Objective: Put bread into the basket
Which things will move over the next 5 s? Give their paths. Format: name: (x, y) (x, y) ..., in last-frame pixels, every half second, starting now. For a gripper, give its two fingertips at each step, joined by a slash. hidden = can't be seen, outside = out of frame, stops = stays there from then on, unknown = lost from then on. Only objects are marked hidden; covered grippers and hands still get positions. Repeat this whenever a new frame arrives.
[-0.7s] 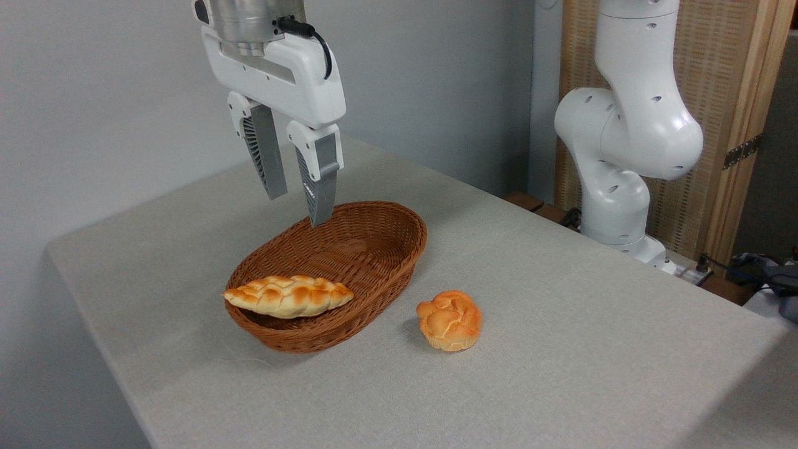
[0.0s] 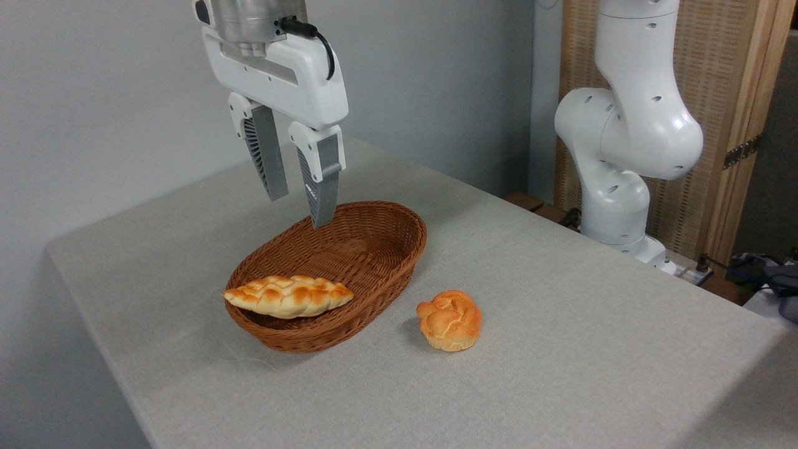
robot gripper: (279, 197)/(322, 224) (283, 195)/(325, 224) (312, 196)/(353, 225) (358, 200)/(397, 227) (407, 236)/(439, 267) (424, 262)/(447, 298) (435, 282)/(456, 318) (440, 291)/(457, 328) (443, 297)/(457, 333) (446, 304)/(455, 334) (448, 314)/(451, 326)

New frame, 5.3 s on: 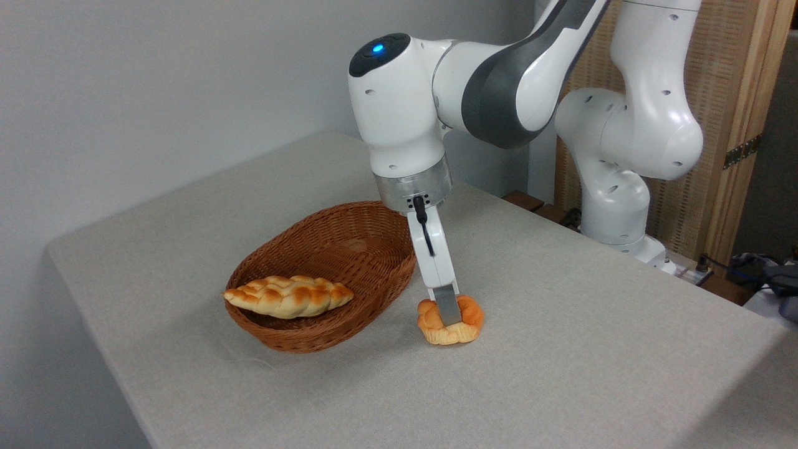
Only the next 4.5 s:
round orange bread roll: (450, 319) (441, 278) (383, 232) (361, 234) (339, 255) stops
robot gripper: (448, 314)/(451, 326) (440, 272)/(445, 282) (380, 223)/(391, 232) (362, 223)/(376, 234) (350, 222)/(378, 245) (339, 214)/(370, 240) (311, 196)/(351, 227) (310, 191)/(354, 218) (295, 200)/(338, 226) (291, 200)/(333, 226)

